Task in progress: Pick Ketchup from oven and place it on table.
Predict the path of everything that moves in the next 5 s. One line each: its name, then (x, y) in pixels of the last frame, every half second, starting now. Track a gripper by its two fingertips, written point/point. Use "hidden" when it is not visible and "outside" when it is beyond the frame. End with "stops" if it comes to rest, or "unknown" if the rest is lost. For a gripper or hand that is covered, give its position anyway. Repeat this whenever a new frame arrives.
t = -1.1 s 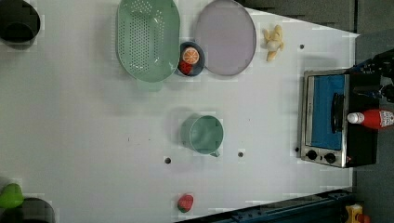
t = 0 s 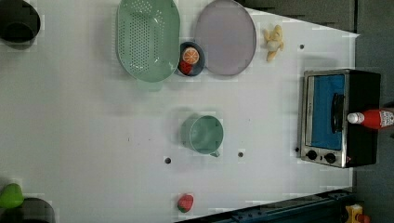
red plush ketchup bottle: (377, 119) (377, 119) (377, 119) (377, 119) (377, 119) (370, 108) (346, 82) (299, 96) (270, 116) (260, 119) (253, 122)
black two-finger gripper: outside outside outside (369, 106)/(370, 130) (372, 110)/(373, 128) (367, 98)/(371, 117) (346, 70)/(354, 90) (298, 84)/(309, 102) (269, 106)/(279, 121) (261, 104)/(272, 120) (266, 89)/(278, 110)

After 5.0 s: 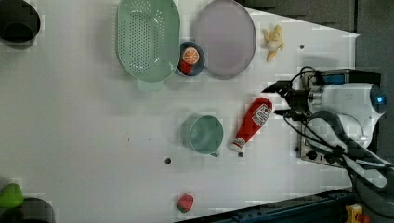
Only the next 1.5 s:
black two-finger gripper: (262, 92)/(273, 112) (317, 60)/(326, 87) (344, 65)/(356, 93) (371, 81)/(388, 110)

